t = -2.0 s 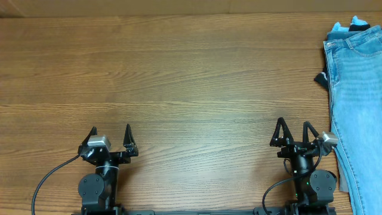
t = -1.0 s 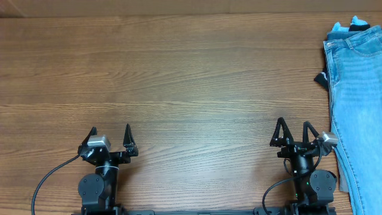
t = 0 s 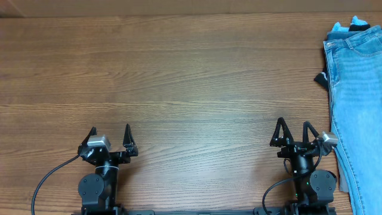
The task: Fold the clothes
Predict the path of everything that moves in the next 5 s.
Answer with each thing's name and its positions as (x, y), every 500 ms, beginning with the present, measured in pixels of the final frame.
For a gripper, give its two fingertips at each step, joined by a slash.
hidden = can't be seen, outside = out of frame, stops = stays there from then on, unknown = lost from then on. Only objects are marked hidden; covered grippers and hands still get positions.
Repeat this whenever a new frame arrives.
robot's right gripper: (280, 119)/(305, 123) (284, 116)/(307, 120) (291, 114)/(295, 121) (308, 105)/(326, 111) (315, 45)/(347, 60) (313, 52)/(343, 59) (318, 62)/(346, 63) (324, 67)/(343, 67) (332, 66)/(338, 67) (333, 62)/(341, 63) (330, 63)/(340, 64)

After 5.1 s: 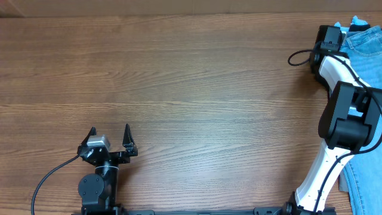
blue jeans: (361, 113) (361, 113) (361, 113) (361, 113) (361, 113) (362, 113) (364, 112) (362, 109) (319, 122) (251, 115) (232, 119)
robot's right gripper: (330, 62)/(340, 64) (330, 60)/(341, 62) (330, 57)/(342, 59) (332, 57)/(341, 59) (335, 58)/(339, 58) (340, 56)/(341, 56) (349, 52)/(350, 52) outside outside (156, 45)/(159, 44) (155, 31)/(184, 28)

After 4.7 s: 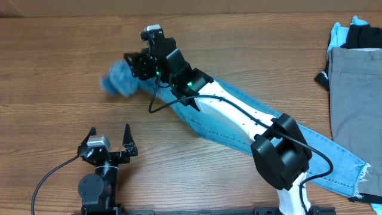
blue jeans: (239, 119) (227, 118) (227, 118) (227, 118) (227, 118) (227, 118) (227, 118) (226, 121) (225, 122) (224, 122) (211, 121)
robot's left gripper: (96, 128)/(127, 125) (96, 128)/(127, 125) (96, 128)/(127, 125) (97, 127)/(128, 124) (100, 116)/(134, 120) (108, 81)/(139, 88) (127, 72)/(150, 66) (135, 106)/(152, 87) (119, 121)/(138, 99) (118, 121)/(136, 100) (122, 103)/(128, 95)
robot's right gripper: (128, 54)/(145, 50) (199, 16)/(230, 17) (293, 25)/(322, 37) (349, 39)/(375, 60) stops

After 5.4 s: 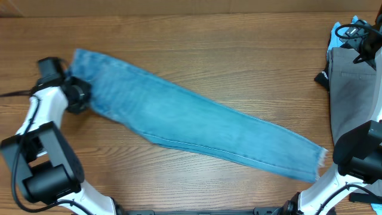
blue jeans: (184, 119) (167, 118) (150, 116) (136, 115) (136, 115) (136, 115) (136, 115) (136, 115) (148, 112) (173, 105) (161, 106)
robot's left gripper: (87, 97)/(88, 96) (36, 129)/(39, 114) (35, 129)/(43, 101) (37, 100)/(53, 72) (60, 104)/(78, 81) stops
robot's right gripper: (351, 40)/(377, 61) (351, 40)/(377, 61) (351, 40)/(377, 61) (351, 36)/(376, 57) (308, 64)/(332, 83) (270, 107)/(293, 119) (262, 117)/(283, 129) (263, 121)/(268, 124) (284, 114)/(284, 114) (301, 82)/(301, 82) (248, 82)/(249, 82)

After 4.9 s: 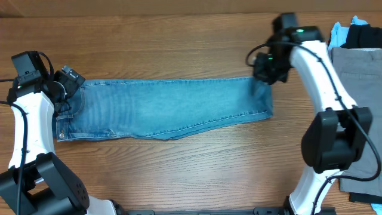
blue jeans: (162, 106) (157, 107) (155, 107) (155, 107) (155, 107) (155, 107) (165, 106) (175, 104) (179, 101) (187, 102) (186, 100)
robot's left gripper: (60, 103)/(79, 79) (60, 103)/(79, 79) (61, 103)/(79, 80) (61, 104)/(79, 81) (61, 104)/(79, 81) (61, 104)/(79, 81) (61, 104)/(79, 81) (61, 103)/(79, 80) (61, 103)/(79, 80) (63, 103)/(81, 79) (139, 72)/(154, 65)
robot's right gripper: (256, 79)/(257, 80) (228, 92)/(229, 92) (204, 95)/(220, 99) (241, 81)/(265, 89) (252, 90)/(272, 99) (249, 101)/(255, 105) (258, 105)/(259, 105) (293, 84)/(293, 84) (251, 83)/(252, 83) (292, 85)/(292, 85) (284, 80)/(284, 80)

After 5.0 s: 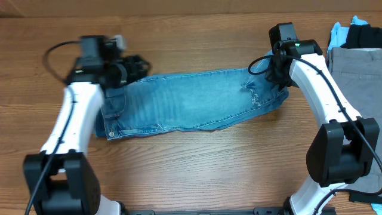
blue jeans: (186, 100) (183, 99) (183, 99) (183, 99) (182, 98) (180, 97) (178, 98) (174, 100) stops
robot's left gripper: (139, 72)/(154, 65) (211, 68)/(219, 68) (242, 84)/(245, 84) (252, 81)/(255, 81) (251, 79)/(263, 78) (221, 64)/(231, 61) (186, 55)/(191, 50) (144, 43)/(145, 38) (115, 22)/(120, 17) (69, 65)/(88, 49) (56, 79)/(82, 67)
robot's right gripper: (284, 80)/(284, 80) (275, 78)/(275, 78) (273, 78)/(273, 78) (271, 77)/(271, 77) (264, 72)/(265, 72) (256, 70)/(256, 70) (242, 76)/(243, 76) (213, 86)/(222, 86) (198, 88)/(224, 87) (215, 73)/(231, 74) (209, 89)/(212, 90)

